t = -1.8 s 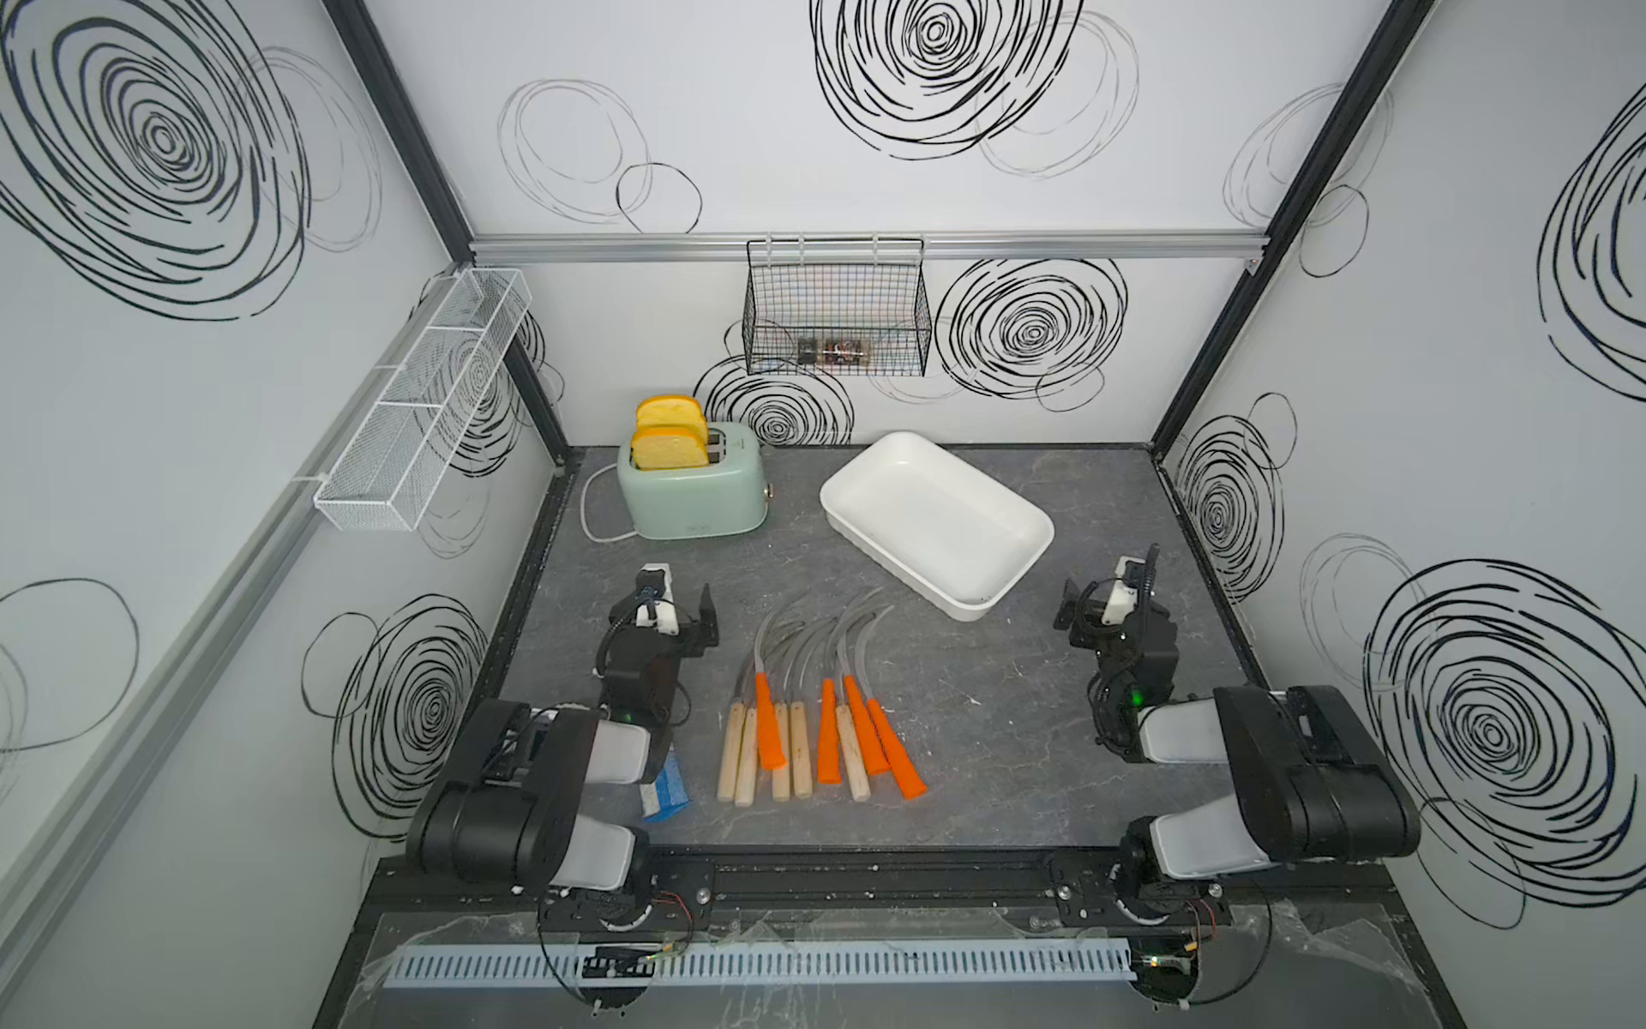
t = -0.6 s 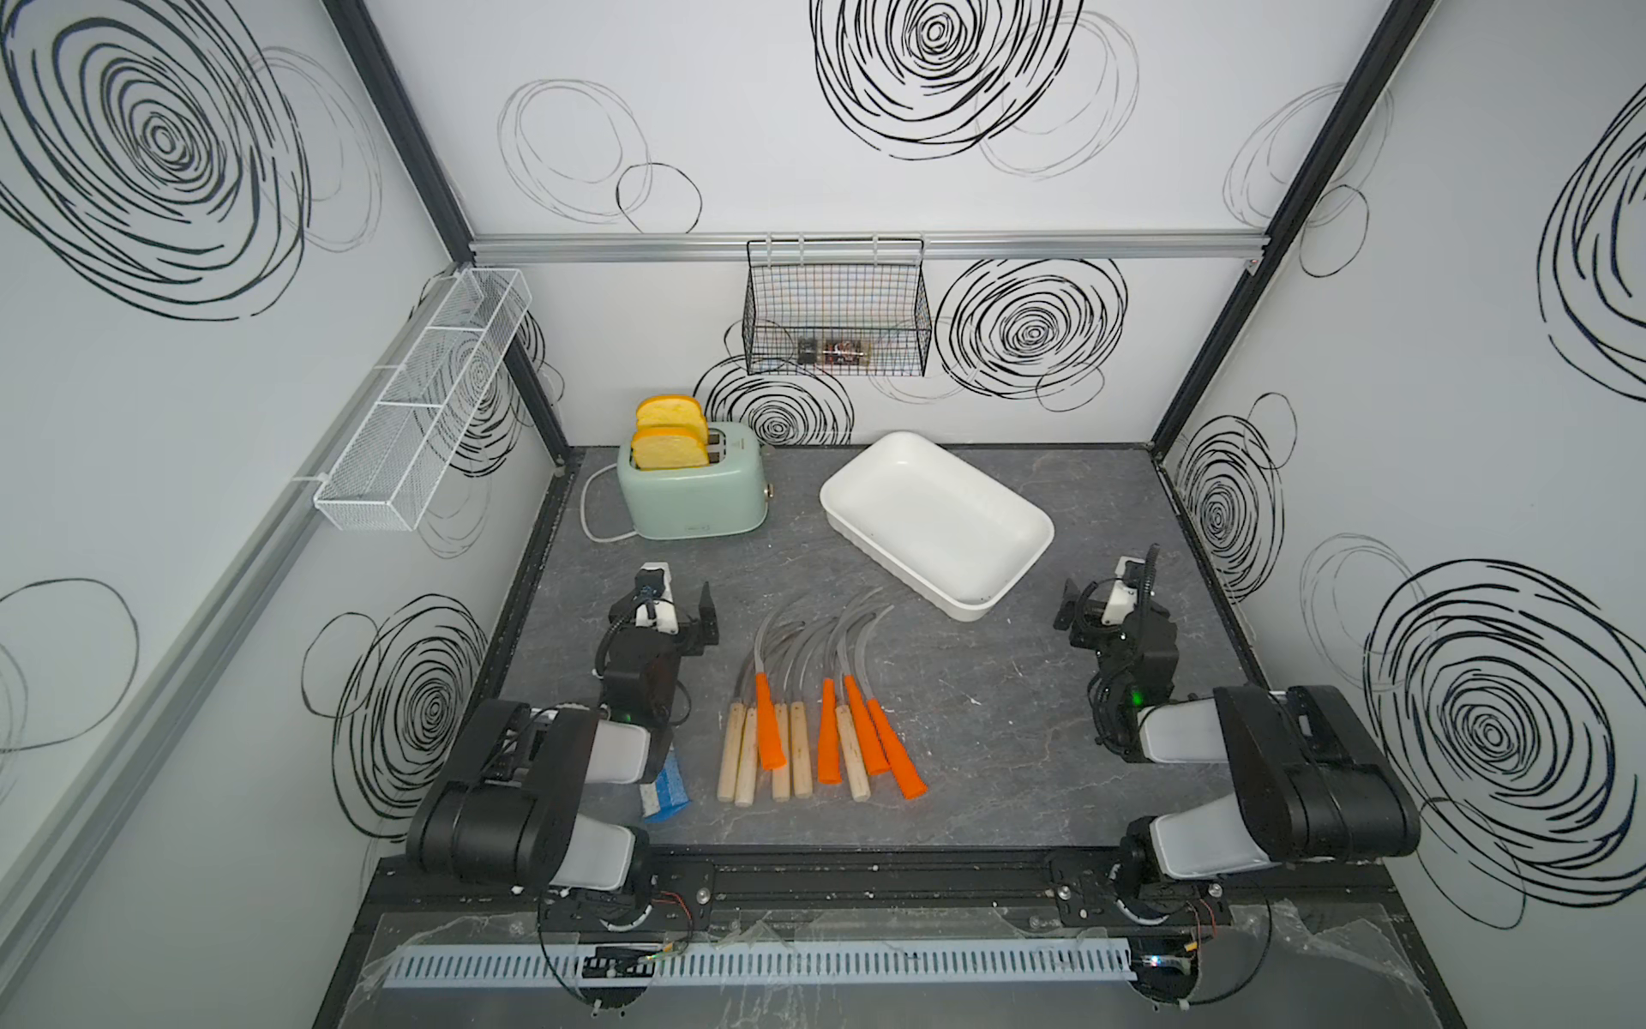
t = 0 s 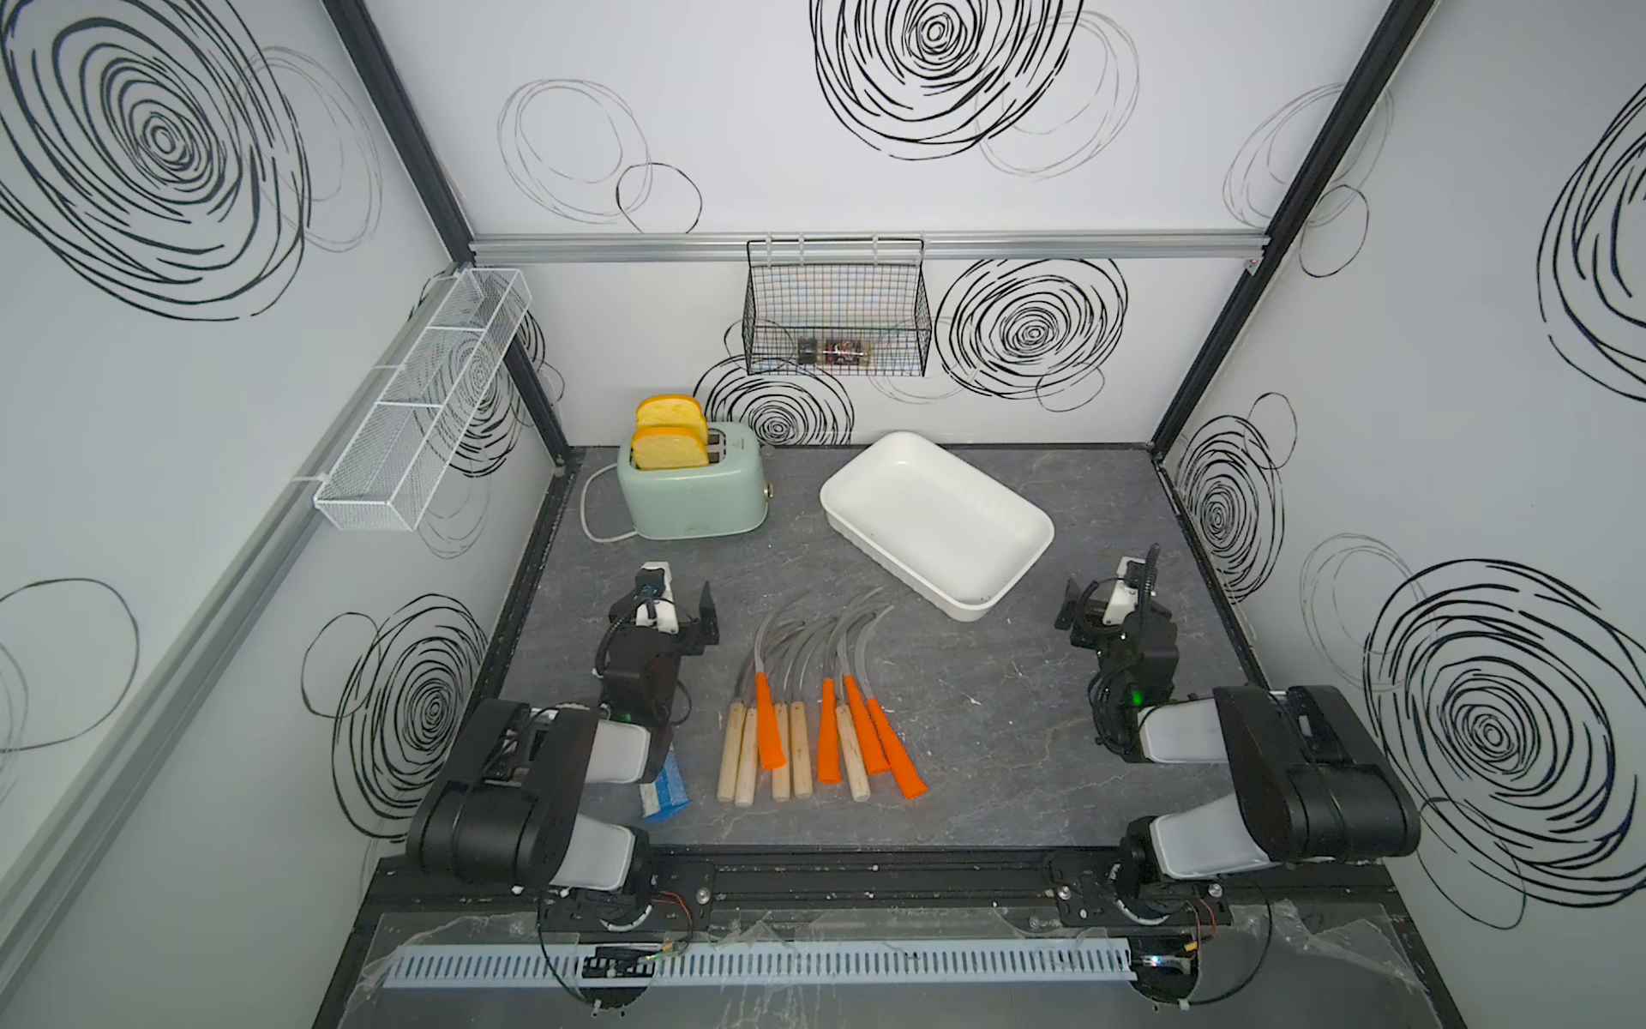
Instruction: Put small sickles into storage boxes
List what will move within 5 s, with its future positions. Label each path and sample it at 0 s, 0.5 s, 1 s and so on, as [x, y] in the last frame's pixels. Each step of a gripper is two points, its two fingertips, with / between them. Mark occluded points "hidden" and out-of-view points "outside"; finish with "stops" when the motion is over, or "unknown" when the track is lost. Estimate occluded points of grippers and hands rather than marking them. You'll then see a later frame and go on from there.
left gripper: [643, 581]/[707, 584] [640, 548]/[707, 551] [666, 554]/[716, 560] [692, 561]/[724, 570] [706, 567]/[729, 578] [710, 571]/[730, 581] [717, 574]/[738, 587] stops
right gripper: [1070, 579]/[1155, 543] [1070, 579]/[1150, 548] [1062, 576]/[1115, 547] [1055, 572]/[1081, 546] [1021, 602]/[1027, 572] [975, 646]/[967, 612] [923, 715]/[910, 674] [908, 736]/[898, 692] [925, 744]/[908, 701] [935, 747]/[917, 704] [940, 749]/[922, 705]

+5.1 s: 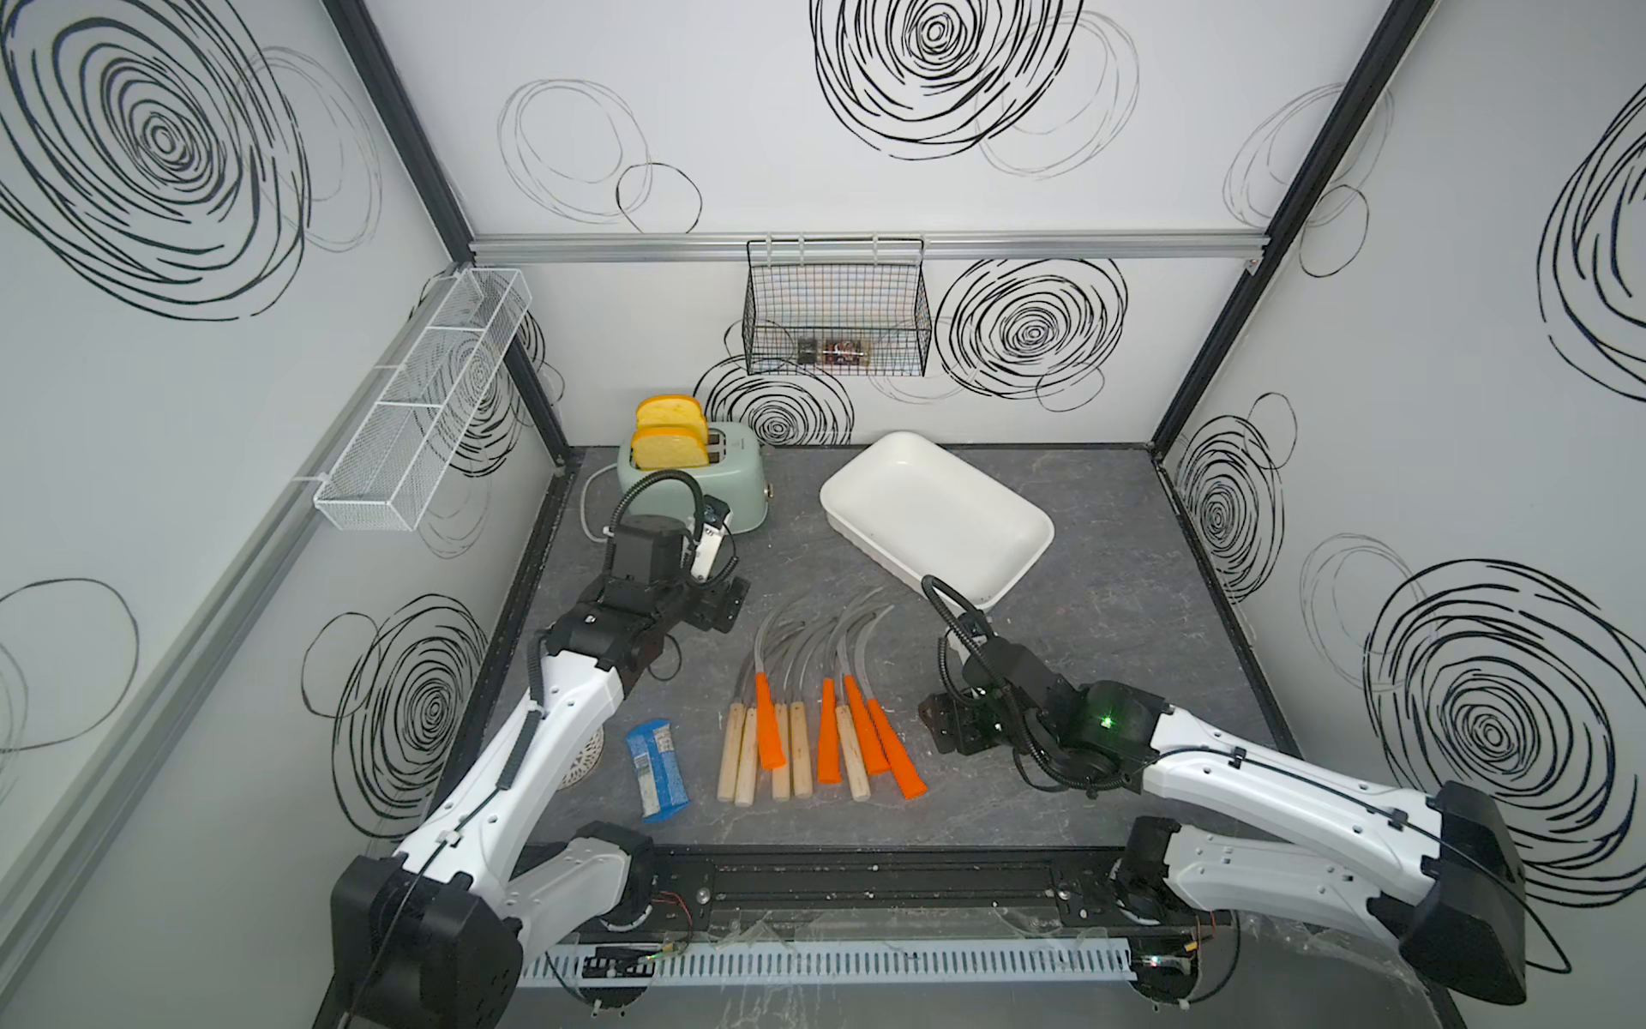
left gripper: [728, 571]/[748, 584] [725, 571]/[746, 587] [705, 566]/[725, 576] [698, 564]/[719, 572] [692, 553]/[712, 561] [692, 561]/[712, 571] [700, 566]/[720, 576] [704, 566]/[724, 577] [695, 562]/[714, 571] [677, 559]/[694, 565] [670, 558]/[685, 563]
right gripper: [939, 749]/[921, 705] [934, 759]/[916, 715] [910, 777]/[890, 738] [902, 779]/[881, 740] [898, 782]/[877, 743] [895, 785]/[874, 746] [895, 786]/[874, 748] [890, 790]/[868, 753] [874, 796]/[853, 761] [855, 799]/[836, 766] [845, 794]/[825, 758]

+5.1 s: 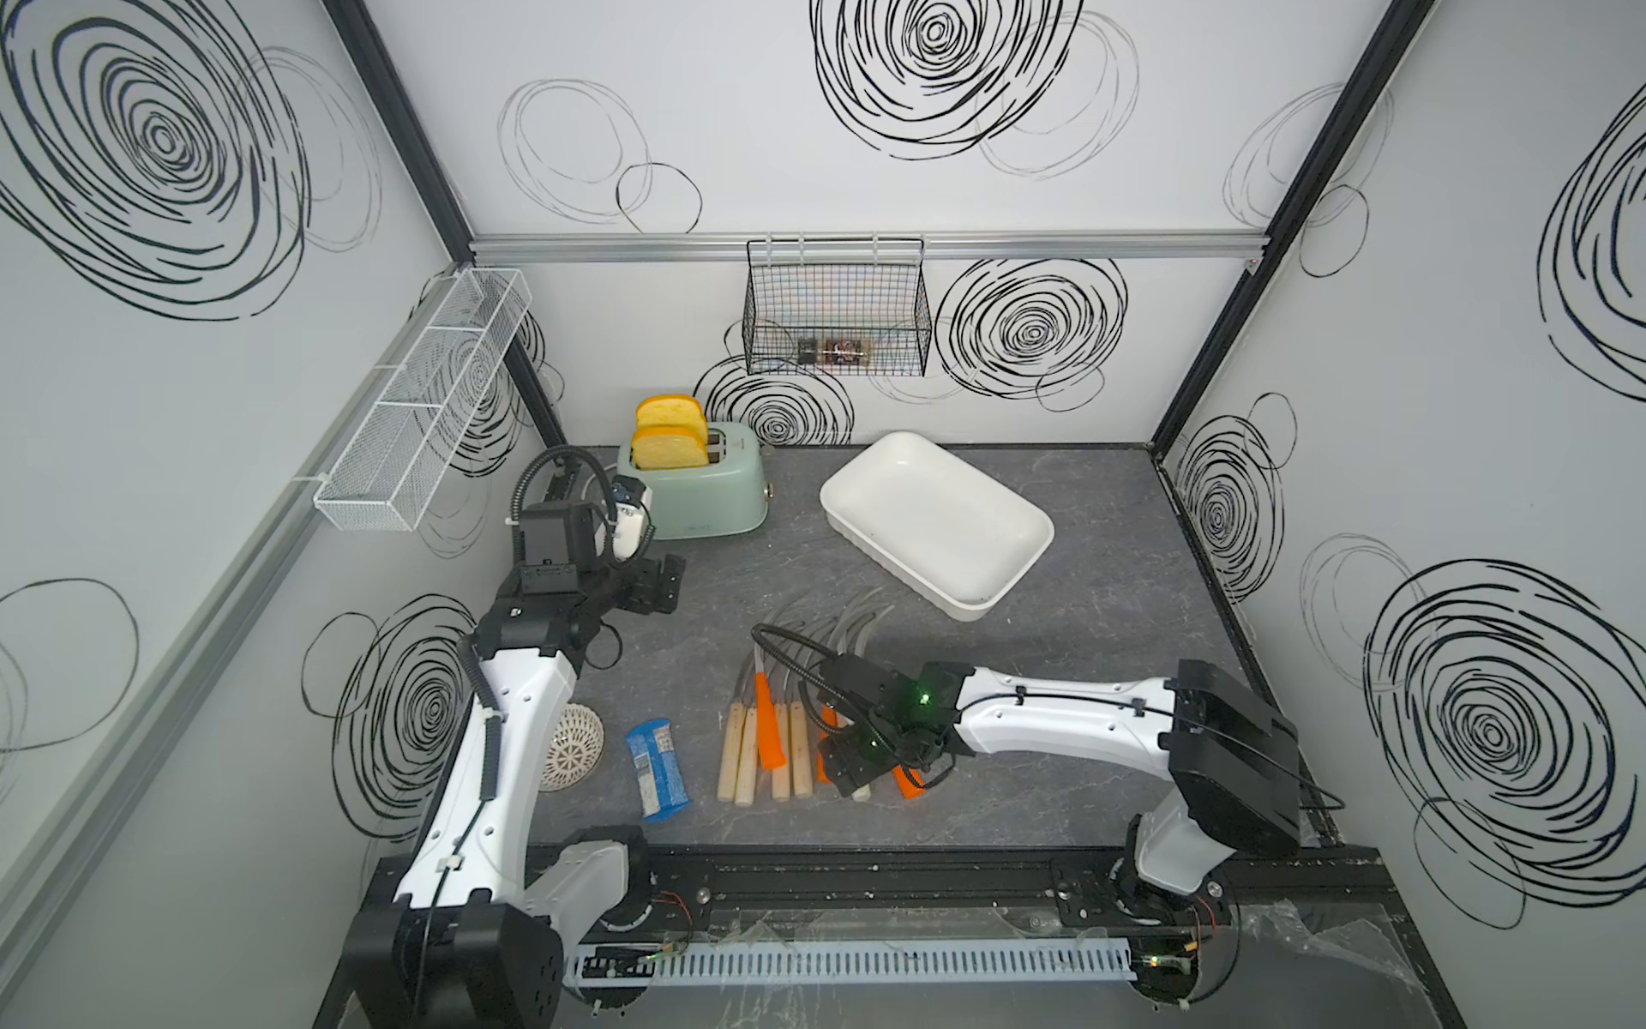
orange-handled sickle: [887, 713] [887, 713] [887, 713] [887, 713] [888, 712] [890, 710] [890, 707] [892, 705] [894, 695] [898, 682] [900, 643]
right gripper: [844, 792]/[823, 756] [898, 759]/[882, 731] [901, 763]/[884, 742] [905, 766]/[886, 753] [908, 769]/[888, 765] [913, 767]/[890, 772] [916, 767]/[893, 774] [920, 767]/[899, 776] [927, 760]/[906, 771] [934, 747]/[916, 760] [938, 701]/[920, 714]

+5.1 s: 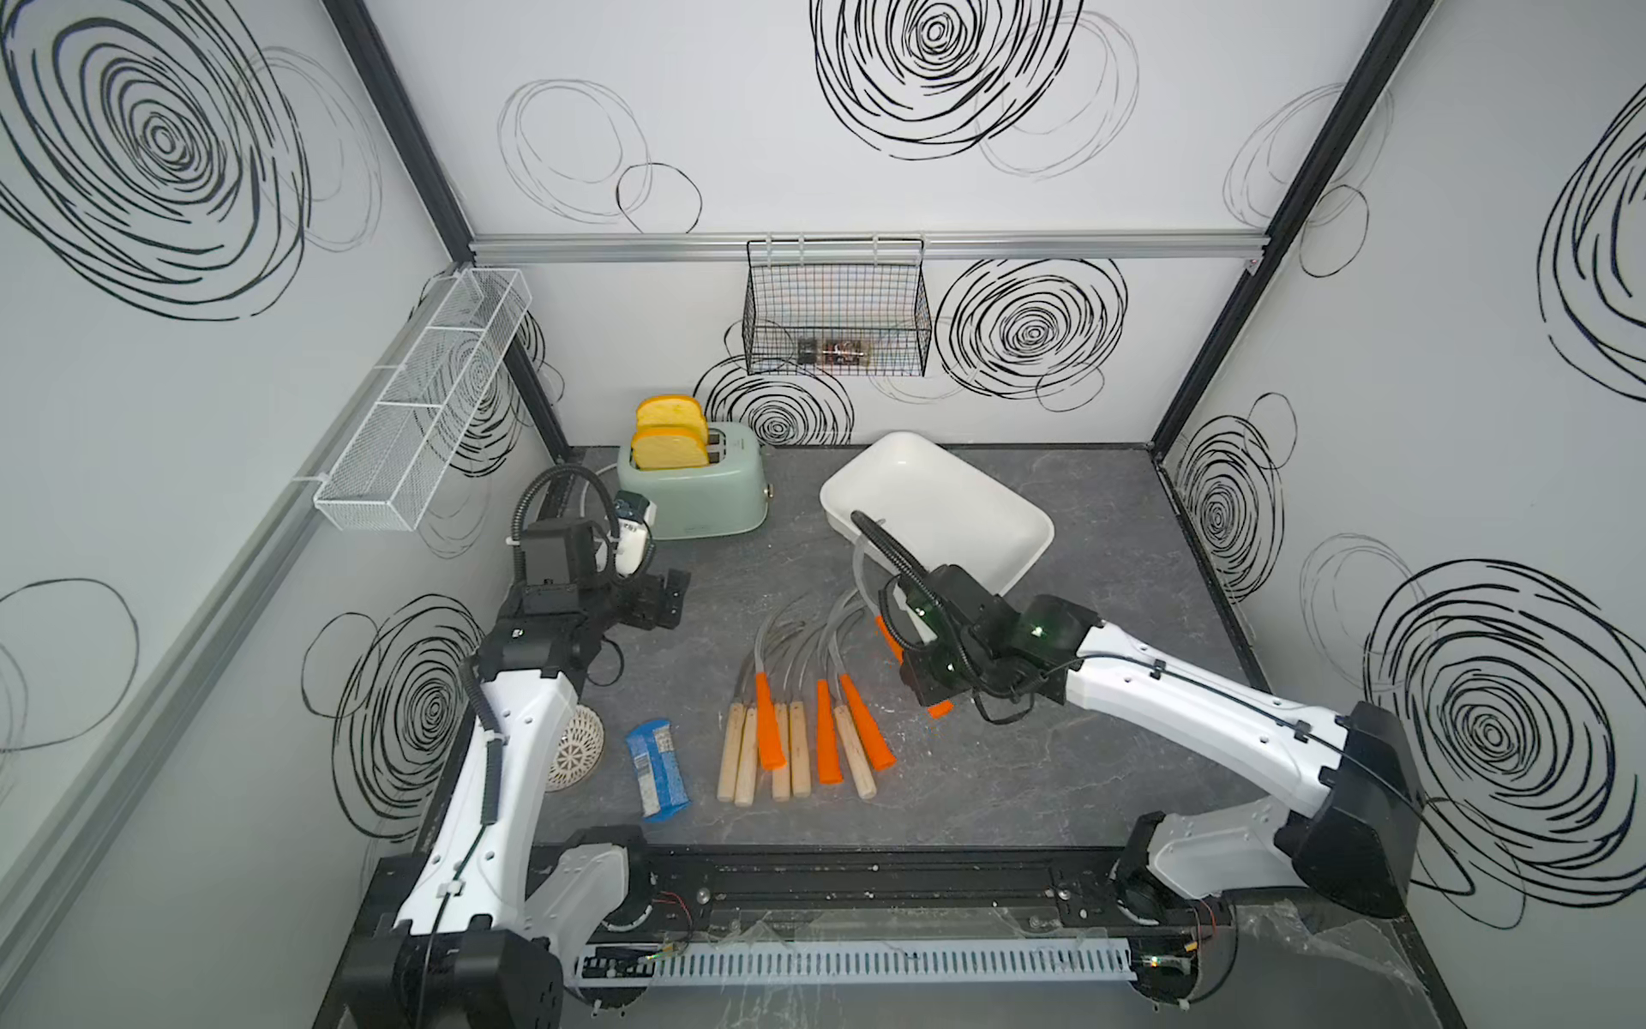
orange-handled sickle: [900, 635] [935, 556] [947, 529] [940, 529] [938, 536] [936, 545] stops
left gripper: [674, 571]/[692, 576] [674, 567]/[693, 572] [674, 558]/[694, 562] [675, 552]/[696, 554] [677, 548]/[698, 551] [679, 545]/[700, 548] [679, 543]/[700, 547] [680, 540]/[700, 545] [680, 541]/[700, 546] [670, 542]/[690, 547] [655, 539]/[673, 544]
right gripper: [939, 692]/[921, 705] [963, 608]/[944, 617] [970, 570]/[950, 577] [967, 562]/[946, 571] [965, 565]/[943, 574] [962, 571]/[939, 579] [972, 554]/[946, 562] [968, 575]/[941, 575] [908, 716]/[882, 692] [855, 779]/[830, 751] [816, 778]/[795, 748]

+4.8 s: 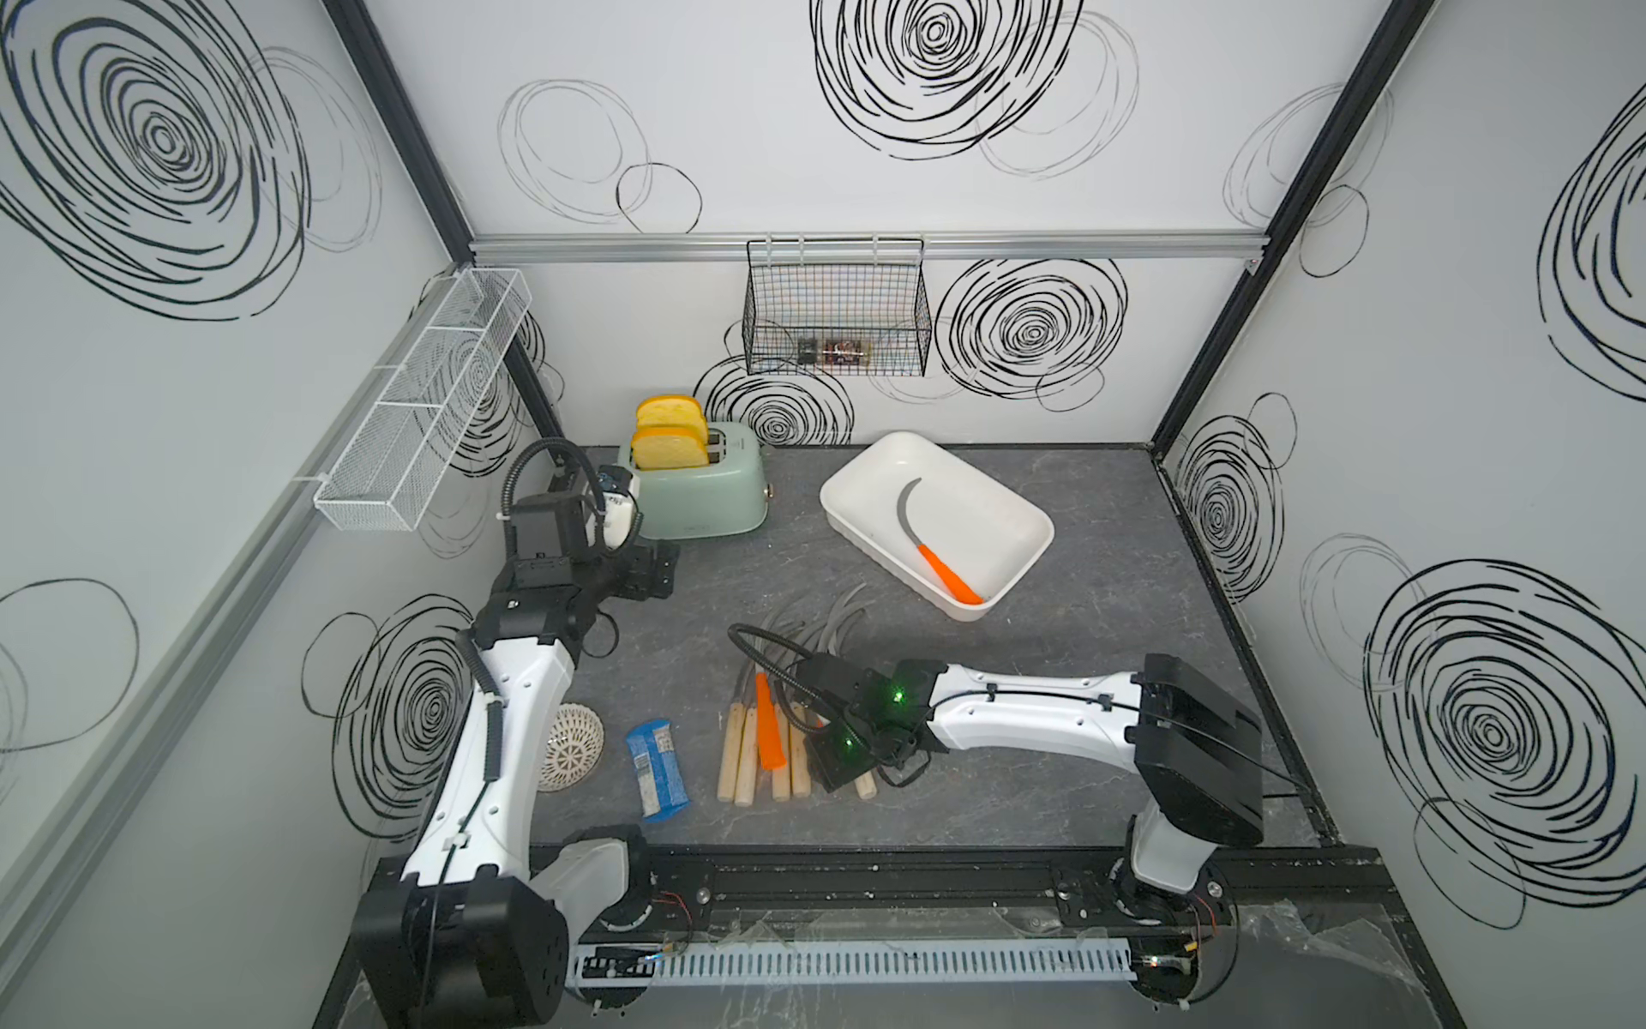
right gripper: [833, 790]/[810, 759] [790, 761]/[772, 731] [826, 742]/[807, 719] [863, 723]/[843, 708] [880, 713]/[859, 705] [852, 742]/[828, 742] [843, 759]/[817, 763] stops

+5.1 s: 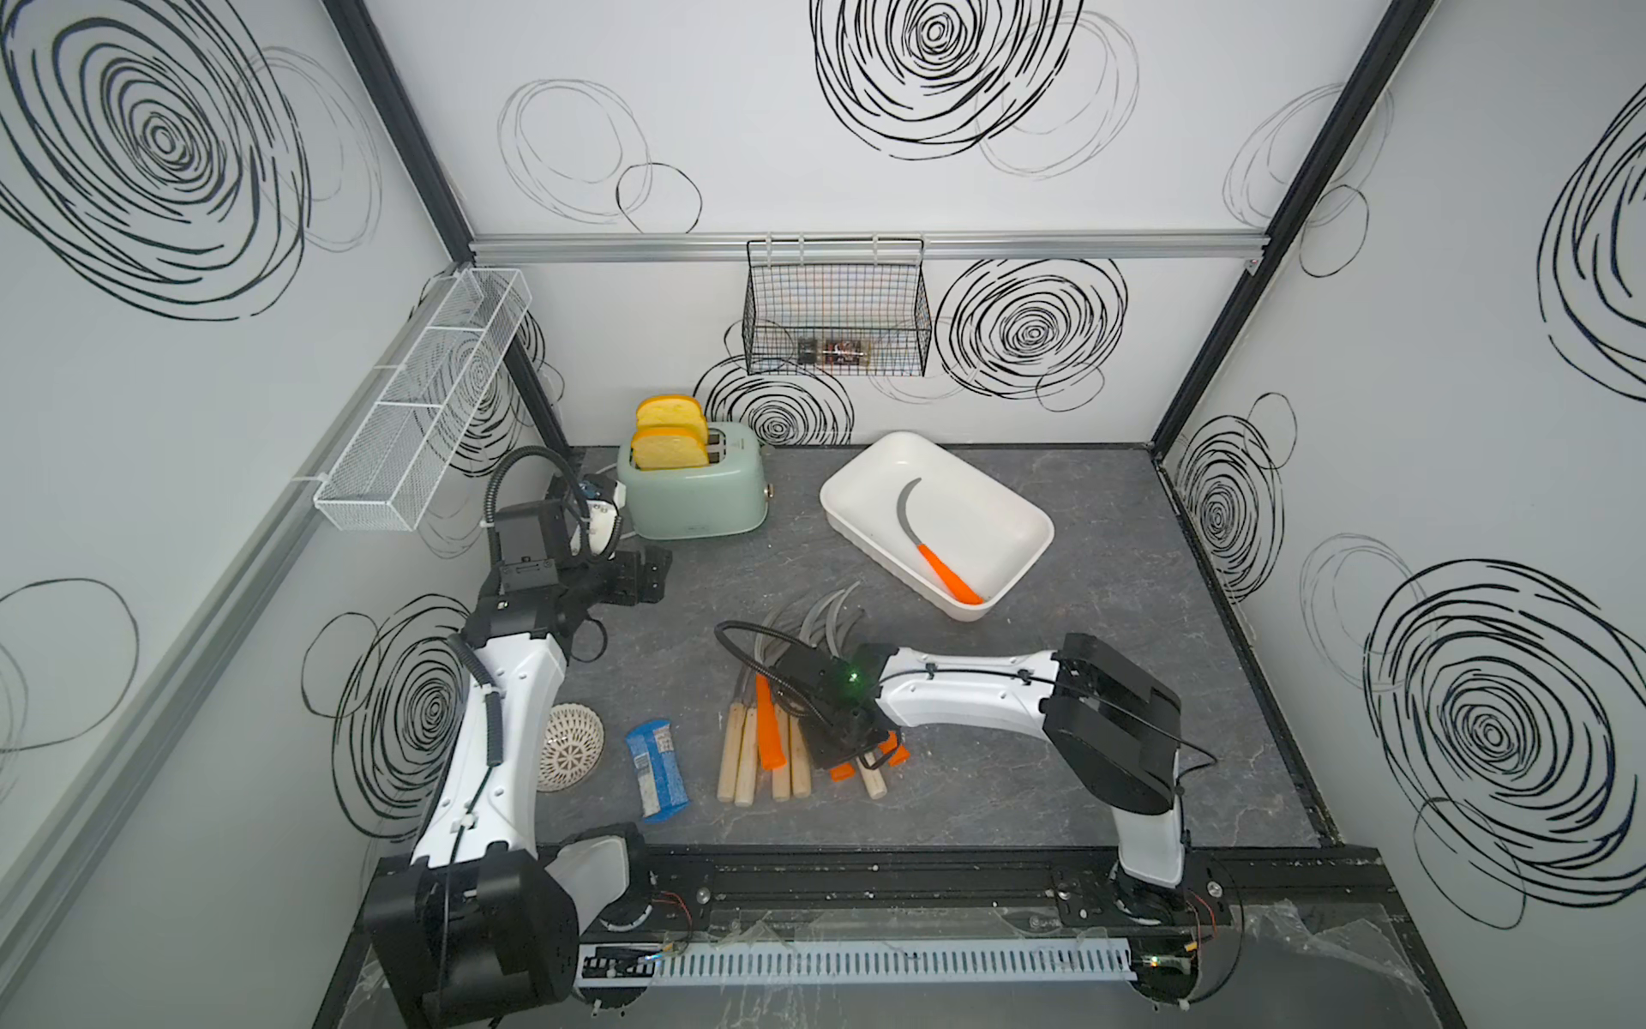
orange-handled sickle: [828, 695] [828, 687] [827, 688] [825, 692] [822, 692] [820, 692] [818, 692] [820, 686] [819, 669] [823, 633] [885, 556]
right gripper: [849, 756]/[826, 764] [849, 749]/[826, 756] [849, 753]/[826, 760] [848, 758]/[825, 765] [846, 763]/[821, 770] [844, 767]/[818, 774] [844, 767]/[820, 774] [846, 758]/[826, 766] [847, 740]/[829, 749] [849, 712]/[831, 723] [903, 633]/[885, 641]

